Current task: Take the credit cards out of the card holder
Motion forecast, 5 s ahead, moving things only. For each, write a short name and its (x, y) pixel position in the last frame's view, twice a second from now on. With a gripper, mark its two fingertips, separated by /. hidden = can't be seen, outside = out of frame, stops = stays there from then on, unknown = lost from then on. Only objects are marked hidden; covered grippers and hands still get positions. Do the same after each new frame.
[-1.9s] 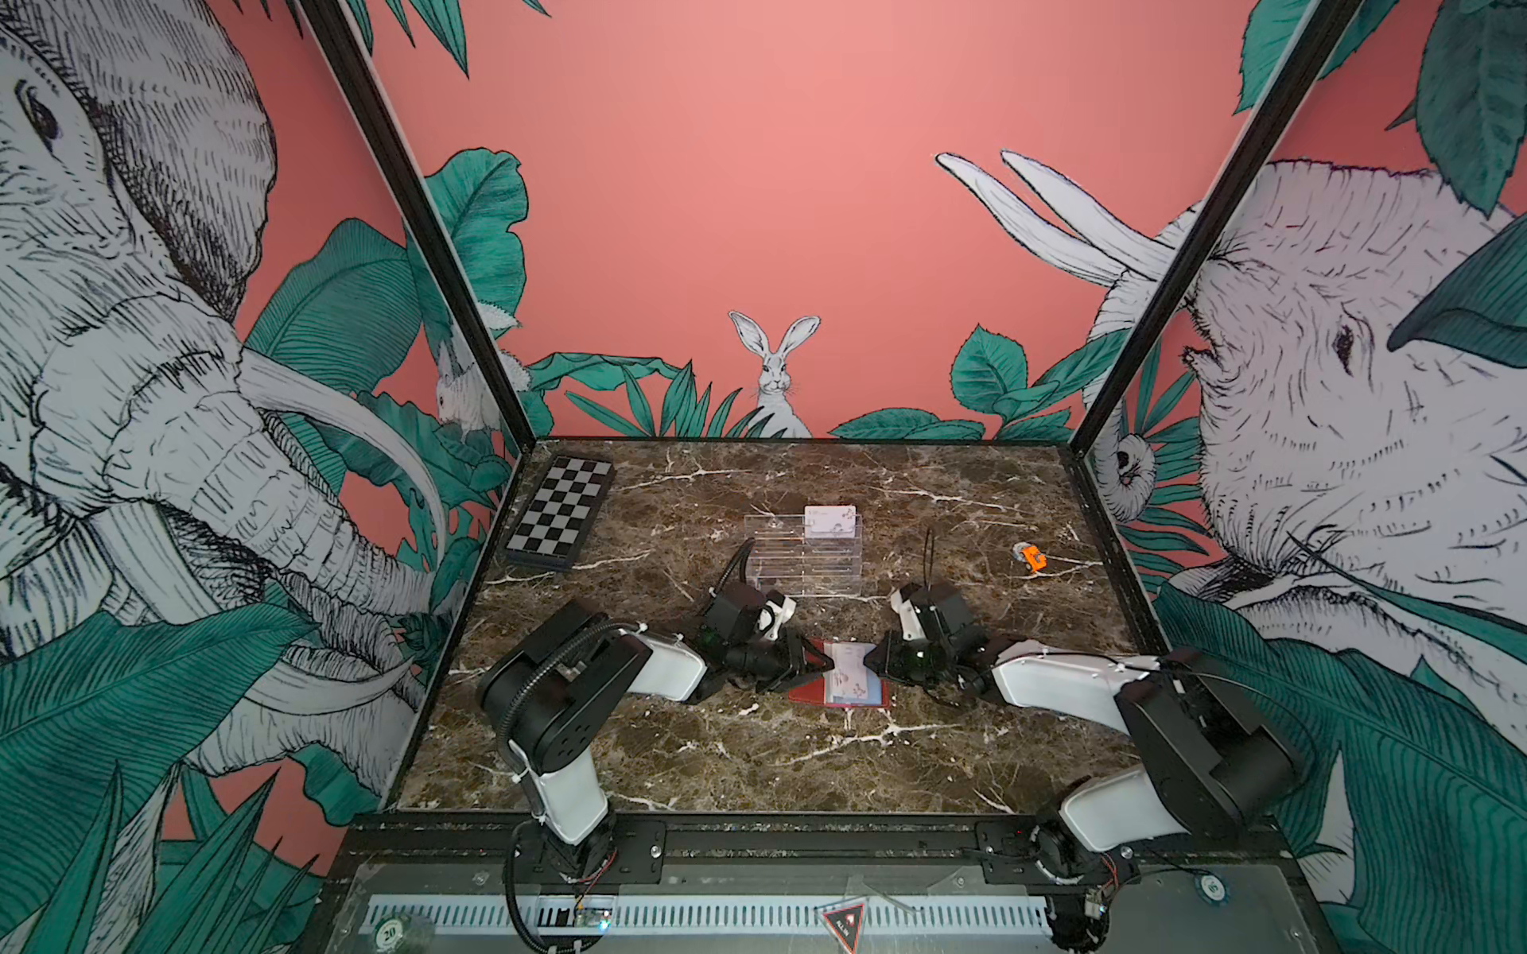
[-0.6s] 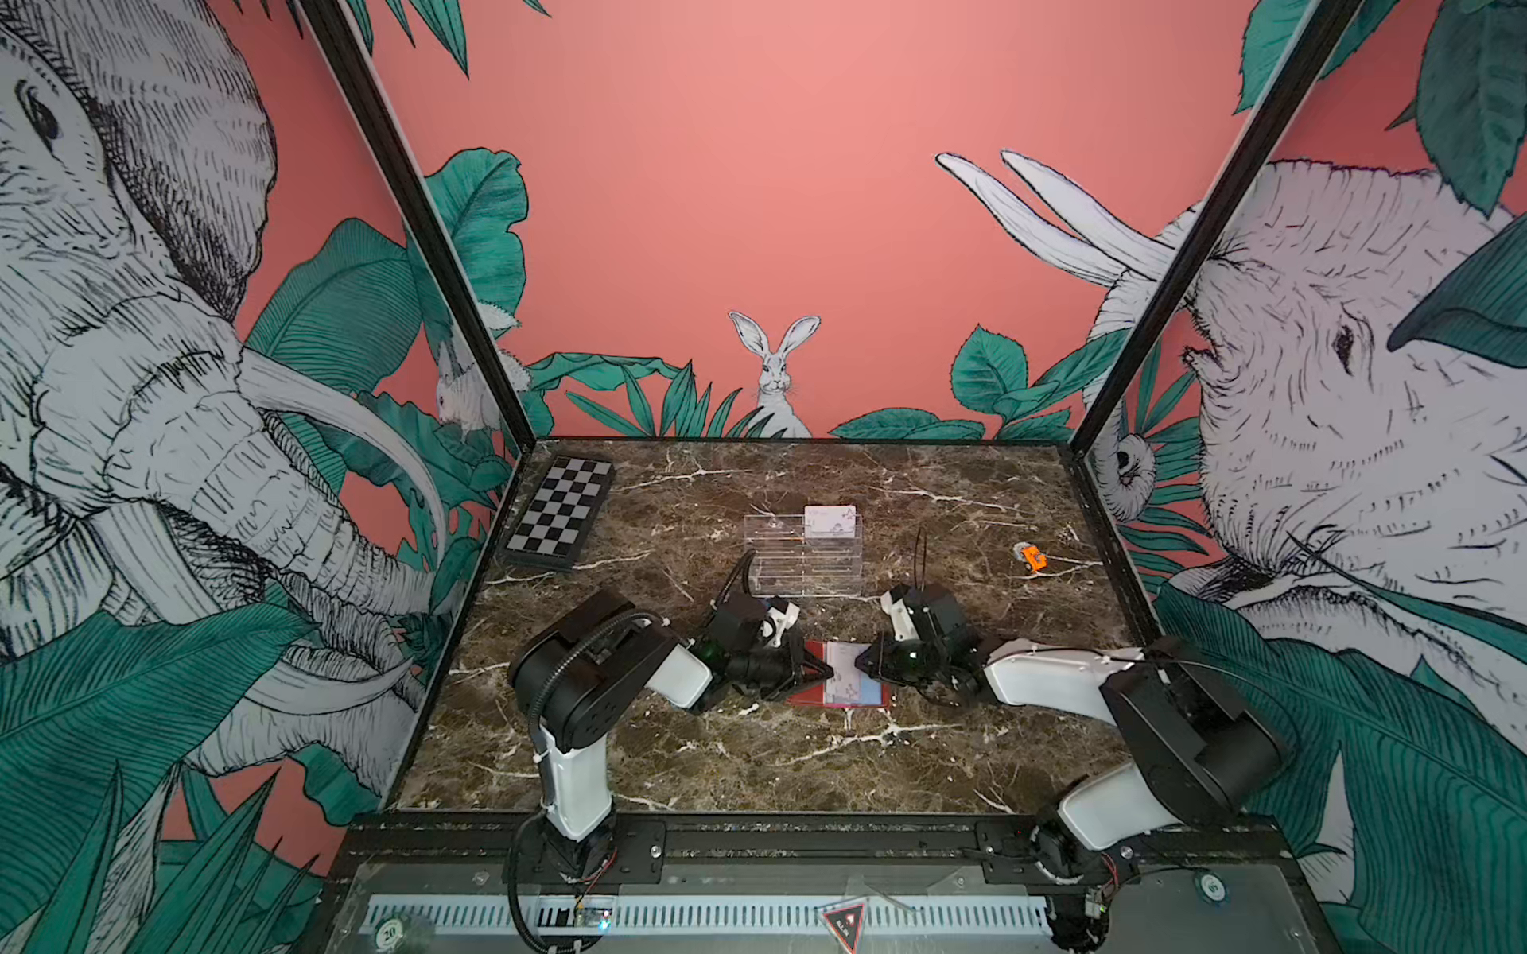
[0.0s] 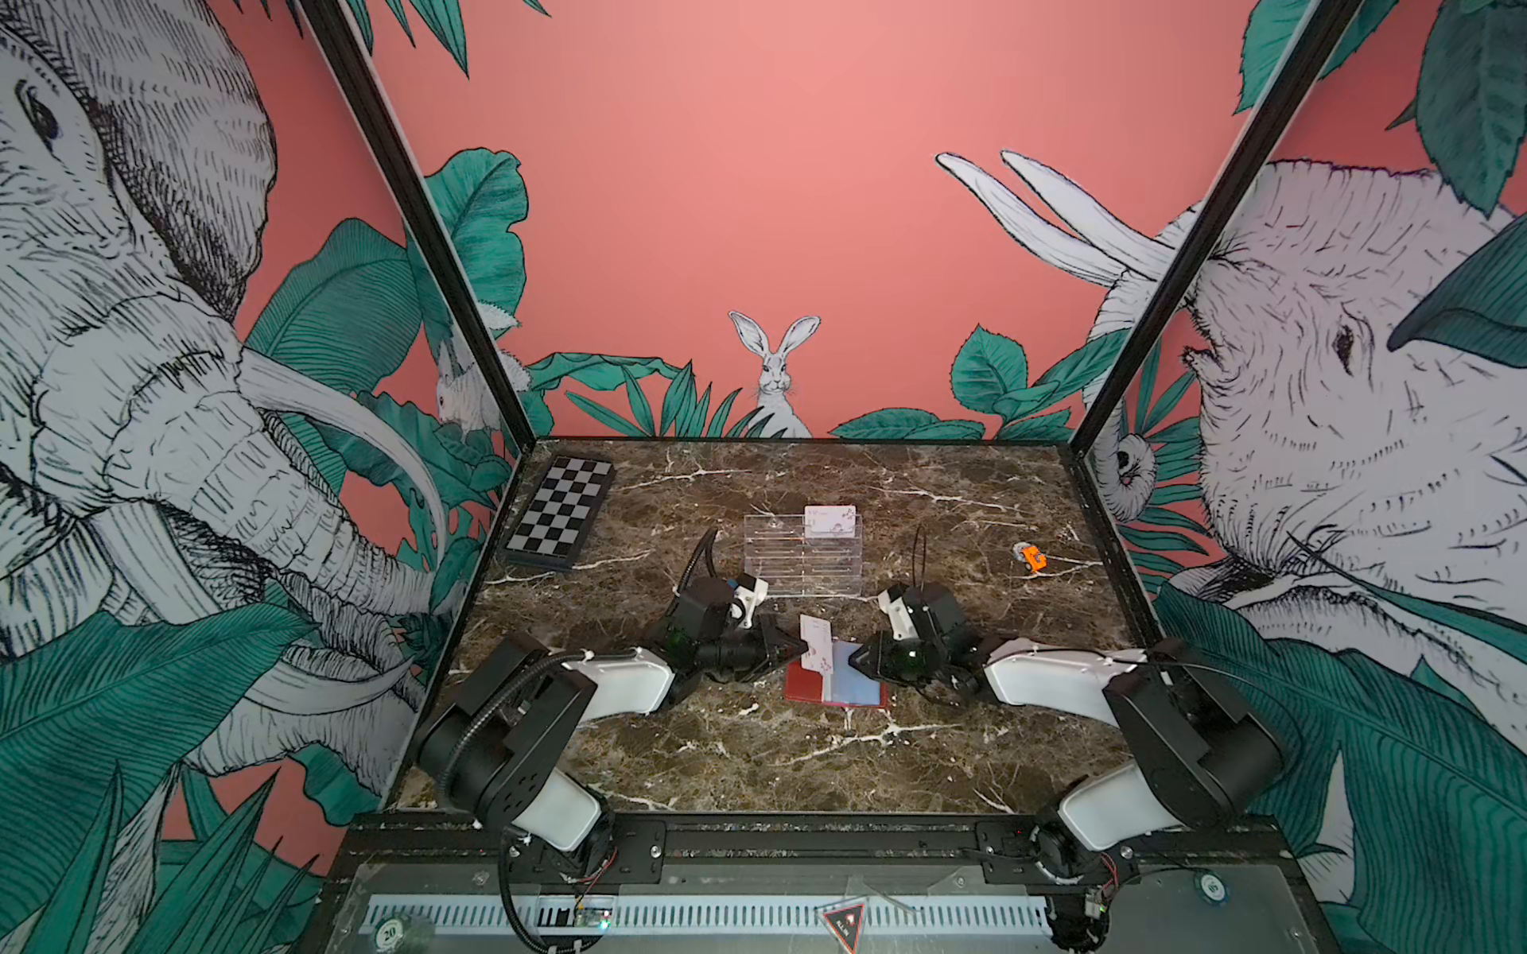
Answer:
pale pink credit card: (816, 644) (821, 608) (845, 557) (863, 542) (868, 546) (867, 549) (869, 556) (877, 569) (882, 562) (885, 543) (859, 524)
robot's left gripper: (807, 649)/(807, 649) (811, 612)/(811, 612) (836, 561)/(836, 560) (853, 551)/(853, 550) (857, 553)/(857, 552) (857, 554)/(858, 552) (827, 563)/(848, 542) (787, 548)/(825, 548) (738, 518)/(790, 541) (735, 529)/(786, 557) (734, 553)/(784, 577)
robot's right gripper: (850, 661)/(862, 665) (859, 597)/(886, 610) (894, 537)/(919, 556) (884, 525)/(894, 542) (875, 525)/(878, 535) (873, 529)/(873, 531) (874, 538)/(874, 539) (880, 553)/(881, 553) (885, 561)/(886, 561) (882, 533)/(884, 532) (844, 505)/(845, 503)

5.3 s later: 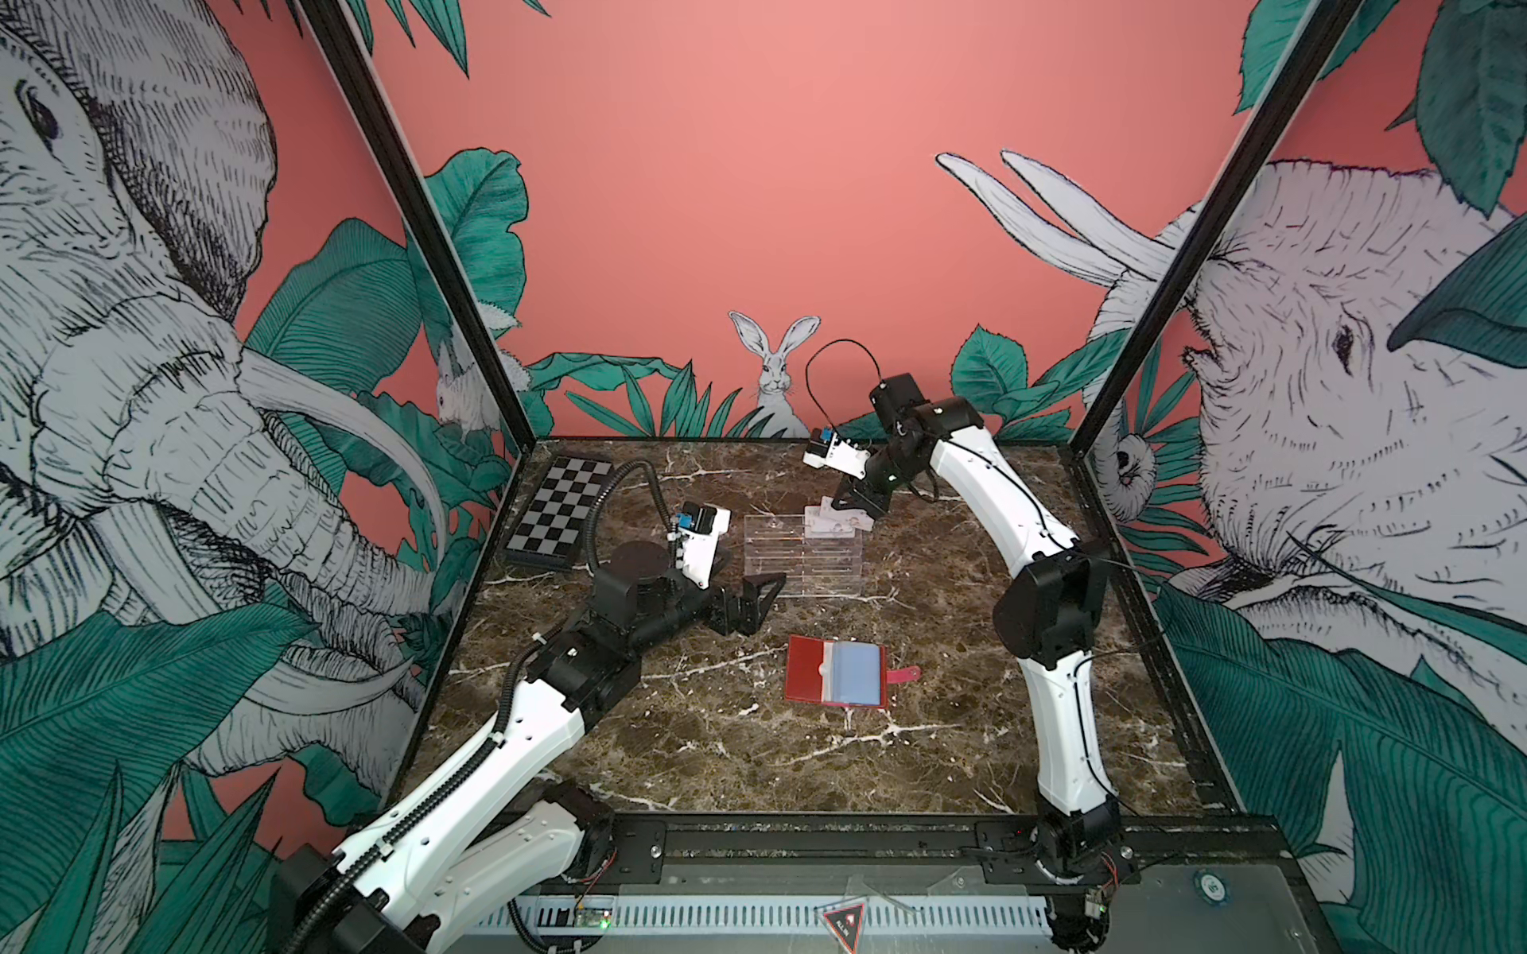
robot's left gripper: (733, 554)/(783, 577) (732, 558)/(782, 579) (730, 560)/(780, 580) (730, 561)/(781, 580) (735, 565)/(785, 584) (736, 568)/(785, 586) (735, 568)/(785, 586) (732, 573)/(782, 590) (694, 564)/(752, 576) (587, 578)/(648, 564) (561, 575)/(623, 569)
robot's right gripper: (834, 507)/(835, 505) (826, 505)/(826, 503) (822, 506)/(822, 504) (818, 505)/(818, 502) (818, 514)/(817, 512) (816, 520)/(816, 518) (811, 521)/(810, 504) (808, 496)/(813, 455) (851, 470)/(888, 422) (989, 563)/(1054, 568) (1006, 604)/(1067, 616)

